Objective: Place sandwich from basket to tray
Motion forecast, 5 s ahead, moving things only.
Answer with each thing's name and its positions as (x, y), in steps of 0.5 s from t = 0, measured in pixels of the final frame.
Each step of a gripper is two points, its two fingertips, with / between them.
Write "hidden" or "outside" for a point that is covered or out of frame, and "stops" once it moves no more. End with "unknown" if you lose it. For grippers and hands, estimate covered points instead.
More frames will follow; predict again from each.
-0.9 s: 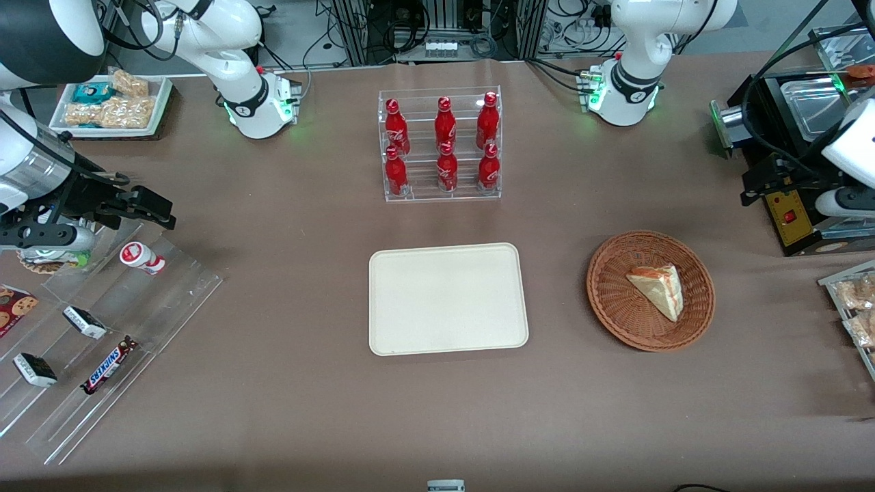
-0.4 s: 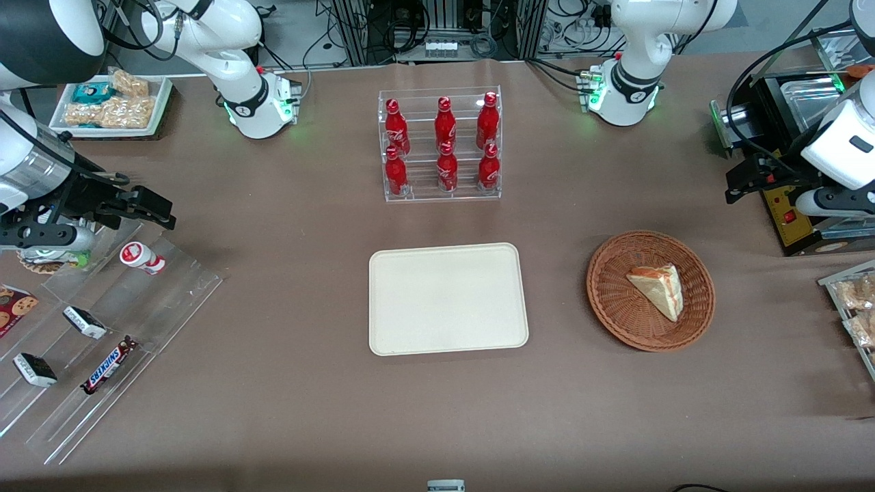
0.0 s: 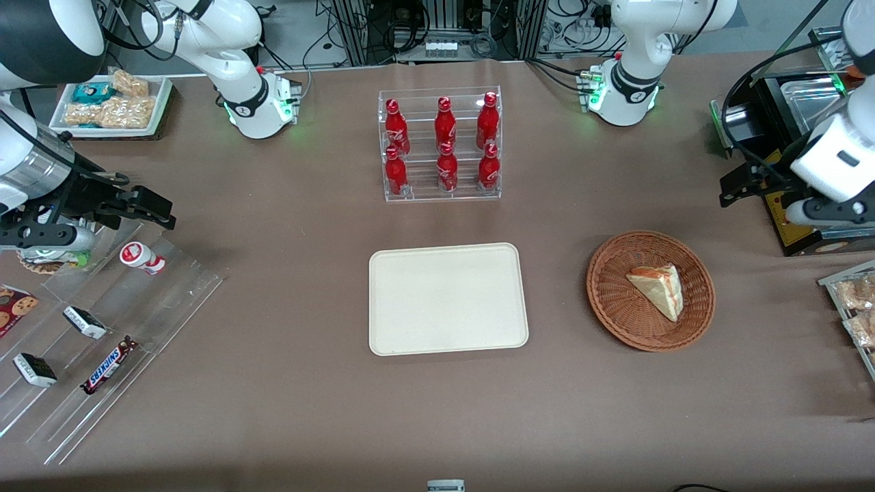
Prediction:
triangular sandwich: (659, 290) (659, 290) (659, 290) (659, 290) (657, 290) (645, 293) (589, 296) (499, 300) (457, 301) (449, 299) (443, 298)
gripper: (723, 202)/(779, 203) (683, 248)/(730, 248) (660, 271)/(696, 260) (663, 291)/(681, 262) (655, 291)/(667, 270) (662, 284)/(667, 277) (578, 290)/(583, 287) (480, 290)/(486, 288) (446, 283)/(451, 282) (433, 286)/(456, 281) (488, 279)/(531, 264)

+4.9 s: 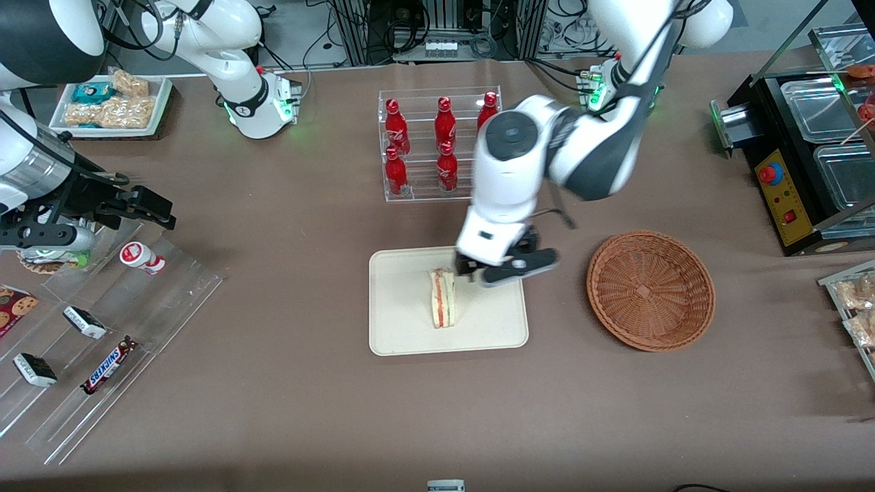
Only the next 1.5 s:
gripper: (471, 279)/(514, 265) (596, 287)/(641, 272) (699, 243)/(749, 238) (756, 219)/(815, 221)

